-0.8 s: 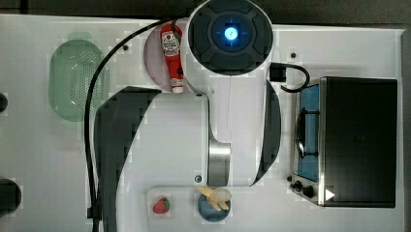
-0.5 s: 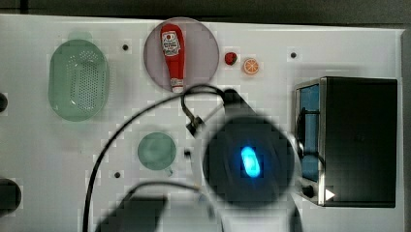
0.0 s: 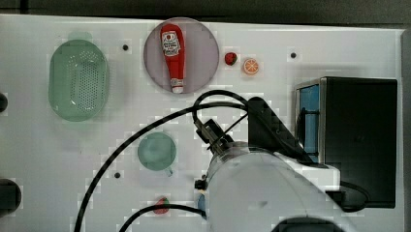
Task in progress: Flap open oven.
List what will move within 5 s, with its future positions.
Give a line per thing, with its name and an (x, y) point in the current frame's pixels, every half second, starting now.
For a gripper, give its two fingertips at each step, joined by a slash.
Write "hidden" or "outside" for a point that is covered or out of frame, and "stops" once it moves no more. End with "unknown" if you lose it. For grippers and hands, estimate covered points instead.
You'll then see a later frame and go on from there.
blue oven door with black handle: (308, 132) (308, 132) (308, 132) (308, 132) (308, 132) (308, 132) (308, 132) (308, 132) (299, 132) (287, 132) (274, 131)
gripper: (242, 167)/(217, 136) (233, 160)/(224, 149) (265, 151)/(252, 143) (315, 142)/(302, 138) (333, 137)/(320, 135) (323, 137)/(312, 136) (319, 140)/(309, 139) (321, 138)/(310, 138) (307, 132)/(296, 132) (276, 127)/(266, 127) (252, 132)/(244, 133)

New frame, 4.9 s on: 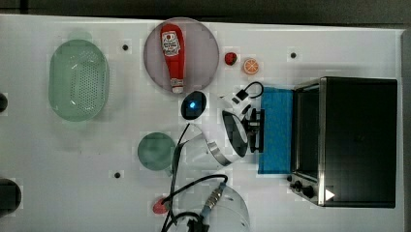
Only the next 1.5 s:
gripper: (254, 130)/(245, 131) (250, 134)/(242, 135) (247, 129)/(239, 128) (230, 116)/(221, 112)

